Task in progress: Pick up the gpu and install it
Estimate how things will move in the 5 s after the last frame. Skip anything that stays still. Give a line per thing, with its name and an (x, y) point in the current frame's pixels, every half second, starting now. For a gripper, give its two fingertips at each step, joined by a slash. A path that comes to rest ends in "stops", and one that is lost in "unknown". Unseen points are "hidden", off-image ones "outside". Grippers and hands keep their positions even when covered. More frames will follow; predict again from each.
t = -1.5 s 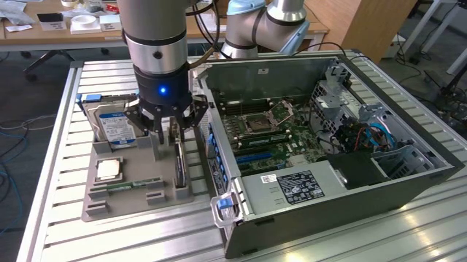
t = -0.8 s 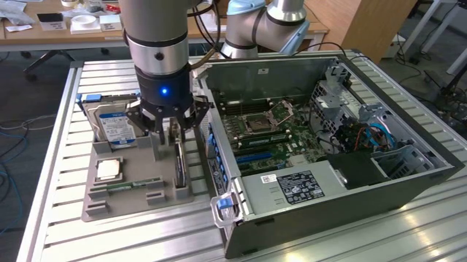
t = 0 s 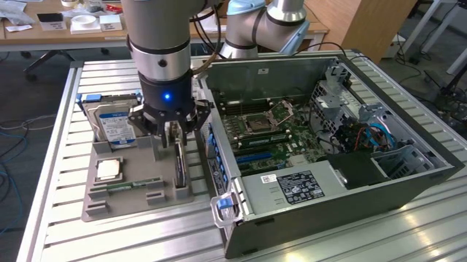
gripper: (185, 142)/(167, 144) (185, 144)/(167, 145) (186, 145)/(168, 146) (186, 147)/(169, 149) (187, 149)/(170, 151) (187, 151)/(170, 153) stops

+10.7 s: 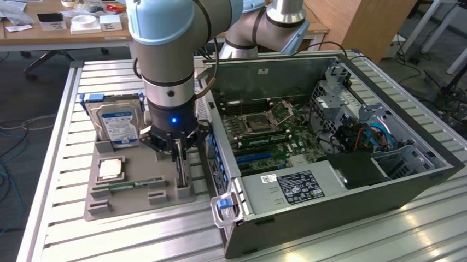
graphics card: (180, 158) (180, 157) (180, 156) (179, 151) (178, 146) (178, 142) (177, 137) (177, 131) (176, 126) (176, 121) (176, 120)
gripper: (184, 156)/(176, 157) (184, 156)/(176, 157) (183, 153)/(175, 154) (183, 150)/(175, 151) (183, 145)/(174, 146) (182, 140)/(174, 141) (182, 133)/(173, 134) (181, 127)/(172, 128) (181, 123)/(171, 124) stops

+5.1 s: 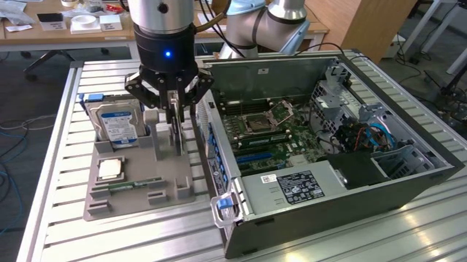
graphics card: (176, 120) (176, 120) (176, 119) (176, 117) (175, 115) (175, 114) (175, 112) (175, 110) (175, 107) (174, 105) (174, 102)
gripper: (180, 119)/(171, 120) (180, 119)/(171, 120) (180, 119)/(171, 120) (180, 117)/(171, 119) (180, 116)/(171, 117) (180, 114)/(170, 115) (180, 111)/(170, 112) (180, 109)/(170, 110) (180, 107)/(170, 108) (179, 105)/(169, 106) (179, 102)/(169, 103)

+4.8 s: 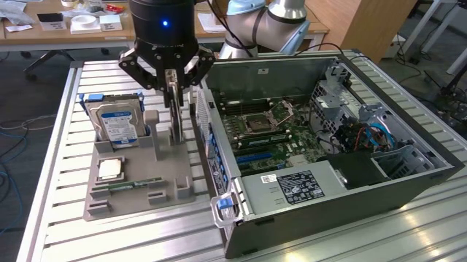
graphics card: (174, 103) (174, 100) (174, 97) (173, 94) (173, 92) (173, 92) (173, 91) (173, 89) (173, 87) stops
gripper: (179, 103)/(169, 104) (179, 100)/(169, 101) (179, 97)/(168, 98) (179, 94)/(168, 95) (178, 92)/(168, 93) (178, 92)/(168, 93) (178, 92)/(168, 93) (178, 90)/(167, 91) (178, 86)/(167, 87) stops

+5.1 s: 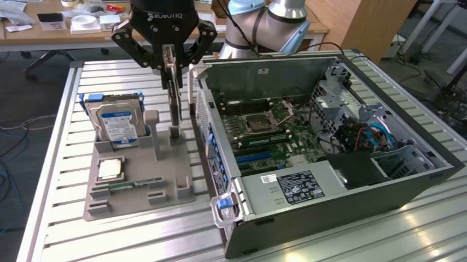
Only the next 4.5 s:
graphics card: (173, 85) (173, 84) (173, 84) (174, 84) (177, 84) (184, 83) (191, 83) (199, 83) (209, 82) (218, 82)
gripper: (178, 86)/(167, 86) (178, 84)/(167, 85) (178, 84)/(167, 85) (178, 84)/(168, 85) (182, 84)/(171, 85) (187, 83)/(177, 84) (194, 82)/(183, 83) (202, 82)/(192, 82) (211, 81)/(201, 81) (220, 80)/(210, 80)

